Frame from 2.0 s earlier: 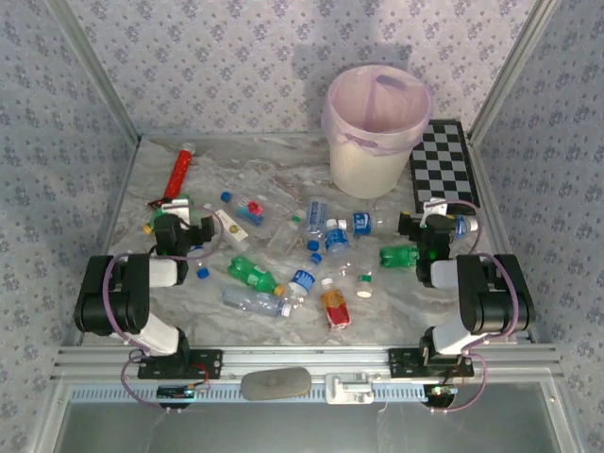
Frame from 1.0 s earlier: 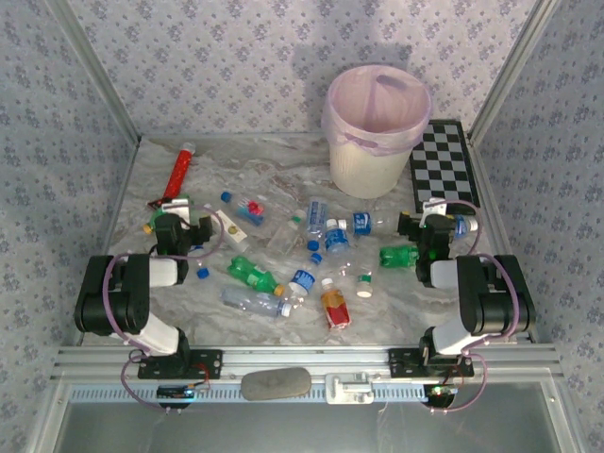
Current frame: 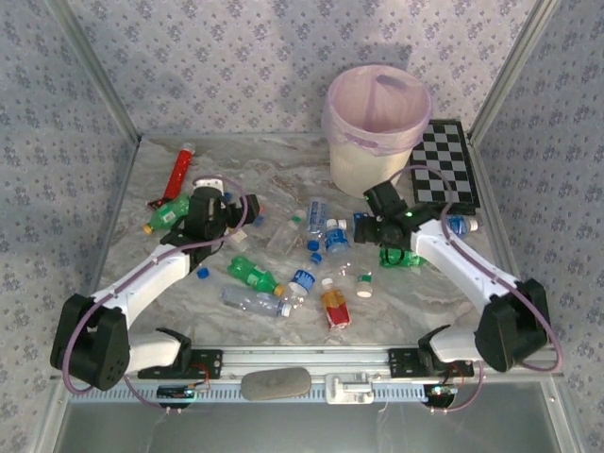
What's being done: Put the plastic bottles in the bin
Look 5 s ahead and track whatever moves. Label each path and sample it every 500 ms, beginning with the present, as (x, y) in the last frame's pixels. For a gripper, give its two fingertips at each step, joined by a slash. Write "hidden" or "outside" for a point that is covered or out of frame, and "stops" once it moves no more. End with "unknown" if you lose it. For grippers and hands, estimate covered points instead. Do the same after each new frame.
clear bottle with green neck band: (363, 267) (363, 267) (363, 267) (365, 258) (359, 221) (368, 155) (389, 81) hidden hidden hidden hidden
green bottle with yellow cap: (407, 256) (407, 256) (409, 251) (415, 252) stops
robot's left gripper: (217, 201)/(248, 194) (198, 208)/(230, 197) (194, 211)/(225, 199) (194, 211)/(224, 198) (183, 216)/(209, 197) (175, 219)/(200, 199) (171, 223)/(196, 203) (146, 232)/(168, 207) (147, 232)/(168, 207) (183, 209)/(211, 195) (235, 202)/(266, 199)
robot's right gripper: (363, 233)/(392, 237) (359, 250)/(383, 253) (357, 249)/(378, 252) (361, 244)/(377, 246) (358, 206)/(373, 208) (373, 109)/(387, 112) (399, 58)/(412, 63) (376, 89)/(390, 95) (370, 78)/(396, 87) (396, 95)/(429, 104) (419, 199)/(448, 214)

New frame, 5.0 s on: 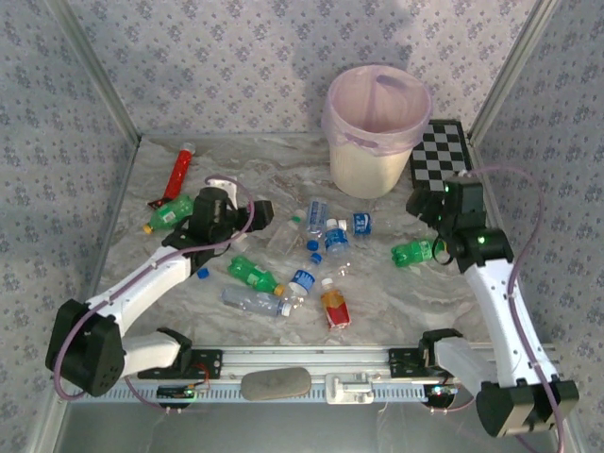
green bottle with yellow cap: (419, 251) (419, 251) (419, 251) (419, 251) (421, 252) (426, 222) (412, 169) (388, 109) (375, 97) hidden hidden
robot's left gripper: (234, 202)/(265, 199) (232, 203)/(264, 199) (224, 201)/(257, 196) (220, 204)/(253, 199) (217, 207)/(249, 201) (210, 210)/(240, 200) (202, 218)/(230, 205) (200, 215)/(228, 202) (205, 206)/(232, 196) (207, 203)/(235, 195) (201, 195)/(232, 186)
robot's right gripper: (419, 197)/(448, 213) (417, 243)/(437, 267) (412, 236)/(428, 260) (412, 243)/(427, 266) (414, 245)/(424, 261) (418, 228)/(431, 241) (397, 151)/(415, 158) (377, 90)/(396, 94) (361, 104)/(377, 107) (357, 100)/(382, 105) (369, 95)/(404, 101)

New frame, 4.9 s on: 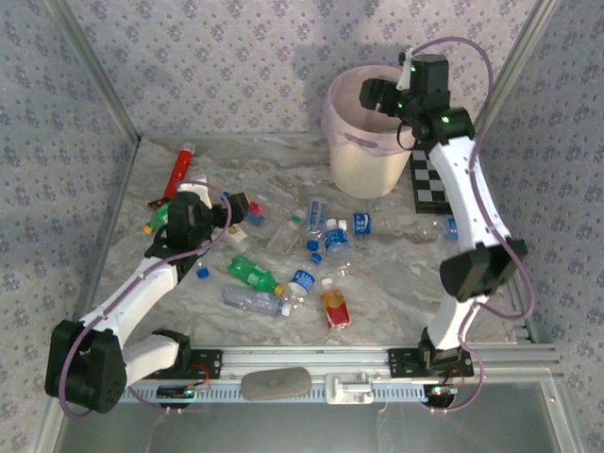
green bottle with yellow cap: (170, 213) (170, 213) (170, 213) (172, 217) (173, 223) (172, 231) (171, 234) (169, 232) (184, 213) (231, 187) (270, 186)
robot's left gripper: (208, 197)/(238, 190) (152, 197)/(180, 177) (132, 192)/(162, 177) (151, 200)/(182, 193) (159, 204)/(191, 204) (160, 222)/(193, 219) (153, 227)/(185, 225) (153, 228)/(176, 226) (161, 224)/(175, 223) (220, 177)/(233, 175) (278, 175)/(288, 170)
robot's right gripper: (368, 88)/(399, 93) (353, 157)/(386, 160) (355, 196)/(387, 201) (359, 194)/(392, 199) (361, 195)/(395, 201) (362, 195)/(395, 201) (361, 196)/(395, 202) (361, 196)/(395, 201) (357, 196)/(391, 201) (305, 207)/(335, 200) (292, 210)/(320, 200)

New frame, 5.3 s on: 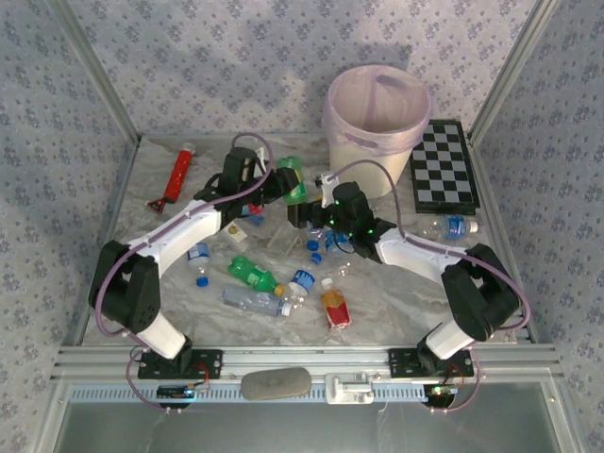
green bottle with yellow cap: (293, 186) (296, 186) (302, 184) (338, 115) (371, 85) (368, 107) (366, 131) (371, 134) stops
robot's left gripper: (287, 179)/(296, 173) (291, 180)/(299, 174) (267, 178)/(287, 162) (212, 185)/(236, 168) (199, 201)/(225, 186) (197, 204)/(224, 189) (200, 204)/(227, 190) (213, 204)/(240, 191) (222, 200)/(249, 189) (218, 203)/(247, 191) (214, 203)/(243, 190)
robot's right gripper: (290, 206)/(316, 198) (288, 200)/(303, 194) (293, 199)/(308, 193) (324, 132)/(344, 127) (370, 91)/(390, 91) (360, 107)/(386, 108) (364, 88)/(399, 90) (393, 143)/(430, 150) (433, 202)/(460, 224) (455, 211)/(471, 239) (451, 214)/(465, 242)

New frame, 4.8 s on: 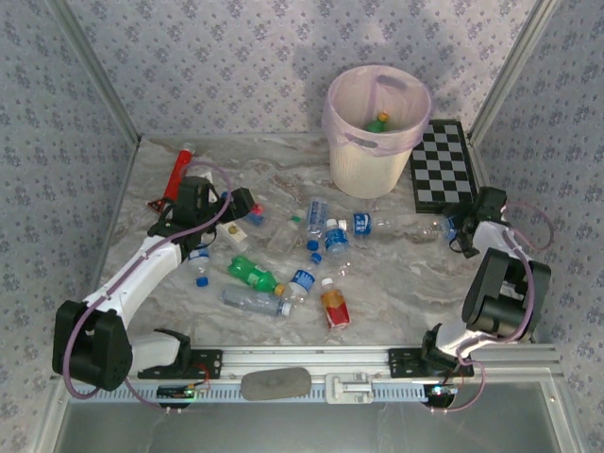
blue-label bottle with white cap: (446, 227) (449, 228) (452, 227) (446, 202) (434, 138) (402, 74) (361, 91) (358, 115) hidden hidden hidden
robot's left gripper: (216, 204)/(244, 192) (213, 202)/(242, 190) (213, 201)/(242, 189) (199, 203)/(226, 187) (185, 216)/(210, 196) (179, 223)/(205, 204) (174, 225)/(201, 207) (174, 225)/(201, 207) (173, 236)/(201, 217) (175, 253)/(204, 234) (180, 262)/(207, 246)
robot's right gripper: (453, 215)/(467, 243) (449, 216)/(462, 243) (450, 221)/(458, 240) (448, 206)/(457, 221) (430, 121)/(446, 132) (390, 64)/(408, 69) (353, 91)/(370, 93) (346, 97)/(376, 99) (345, 92)/(381, 93) (326, 172)/(359, 169) (317, 190)/(349, 191)

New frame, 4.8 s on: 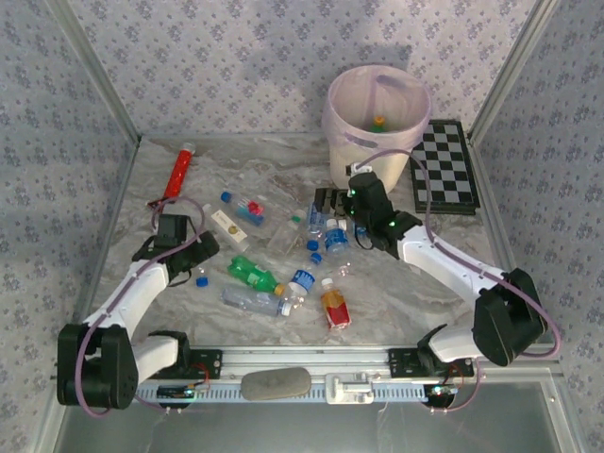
blue-label bottle with blue cap: (198, 258) (199, 248) (199, 239) (200, 229) (254, 214) (268, 209) (273, 211) (277, 212) (285, 210) (327, 158) (383, 99)
robot's left gripper: (178, 258)/(206, 241) (184, 263)/(207, 250) (188, 260)/(205, 251) (191, 231)/(206, 224) (253, 209)/(268, 212) (259, 205)/(274, 208) (264, 207)/(279, 210) (276, 209)/(289, 212) (265, 201)/(291, 207) (200, 221)/(227, 205) (198, 227)/(224, 209)
robot's right gripper: (322, 191)/(354, 191) (316, 190)/(348, 192) (317, 187)/(349, 188) (308, 187)/(339, 187) (283, 186)/(308, 182) (286, 183)/(310, 182) (280, 188)/(302, 184) (274, 190)/(290, 187) (282, 188)/(293, 186) (322, 135)/(339, 131) (383, 73)/(404, 72)

